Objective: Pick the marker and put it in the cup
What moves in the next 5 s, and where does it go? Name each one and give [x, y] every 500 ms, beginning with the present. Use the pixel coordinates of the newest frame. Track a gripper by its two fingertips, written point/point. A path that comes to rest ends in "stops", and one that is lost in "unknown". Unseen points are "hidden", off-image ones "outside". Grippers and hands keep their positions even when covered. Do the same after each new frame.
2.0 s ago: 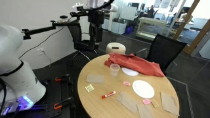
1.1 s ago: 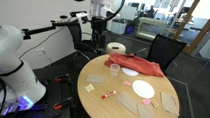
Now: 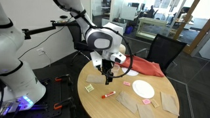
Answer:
red and white marker: [109, 95] [109, 95] [109, 95] [109, 95] [109, 95] [109, 95] [109, 95] [109, 96] [110, 93] [112, 84] [115, 73]
gripper: [107, 84]/[103, 75] [109, 90]/[105, 81] [110, 93]/[105, 84] [109, 92]/[105, 83] [112, 94]/[107, 86] [114, 96]/[109, 87] [114, 97]/[110, 89] [113, 96]/[112, 93] [114, 95]/[113, 93] [117, 85]/[116, 83] [119, 73]/[118, 72]

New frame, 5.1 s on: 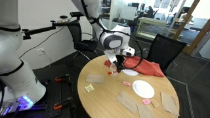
red and white marker: [115, 71] [115, 70] [115, 71] [118, 70] [119, 65] [118, 62] [118, 62] hidden hidden hidden hidden
gripper: [119, 72]/[118, 71] [120, 71]/[119, 69] [120, 71]/[119, 70] [123, 69]/[121, 68] [123, 63]/[121, 62] [121, 59]/[120, 58] [120, 58]/[118, 57] [122, 56]/[120, 56] [121, 52]/[119, 52] [118, 51]/[116, 51] [118, 55]/[116, 55]

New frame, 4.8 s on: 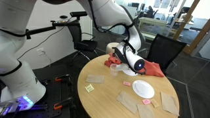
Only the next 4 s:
red and white marker: hidden [118, 63] [117, 63] [117, 63] [116, 64] [115, 66] [114, 69] [114, 70] [115, 70]
gripper: [118, 54]/[116, 54] [118, 57]/[116, 57] [118, 57]/[116, 57] [118, 57]/[116, 57] [118, 59]/[116, 59] [117, 62]/[115, 62] [118, 62]/[114, 63] [121, 61]/[113, 62] [123, 55]/[115, 56]

